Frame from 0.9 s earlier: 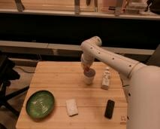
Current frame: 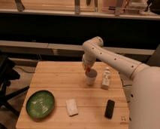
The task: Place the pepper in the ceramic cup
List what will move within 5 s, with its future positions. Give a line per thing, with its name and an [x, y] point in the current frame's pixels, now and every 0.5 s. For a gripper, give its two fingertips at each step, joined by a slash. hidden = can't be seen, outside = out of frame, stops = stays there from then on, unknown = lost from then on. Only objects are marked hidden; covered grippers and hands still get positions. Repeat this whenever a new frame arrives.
red pepper: [88, 69] [89, 70] [89, 70] [90, 70] [90, 71] [90, 71] [91, 70] [91, 70] [92, 72] [93, 73] [93, 73]
robot's right gripper: [89, 70]/[86, 71] [90, 70]/[86, 71] [89, 71]/[88, 71] [91, 71]/[88, 72] [91, 72]/[88, 73] [91, 72]/[89, 73] [90, 71]/[89, 71] [92, 69]/[90, 70] [92, 72]/[91, 72] [93, 73]/[92, 73] [93, 73]/[92, 74]

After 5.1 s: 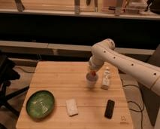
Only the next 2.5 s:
red pepper: [93, 73] [93, 73] [93, 74] [92, 75] [92, 75] [92, 76]
robot's right gripper: [93, 73]/[91, 74] [94, 73]/[91, 74] [97, 73]/[89, 75] [99, 72]/[88, 75] [101, 72]/[87, 75] [102, 72]/[88, 76]

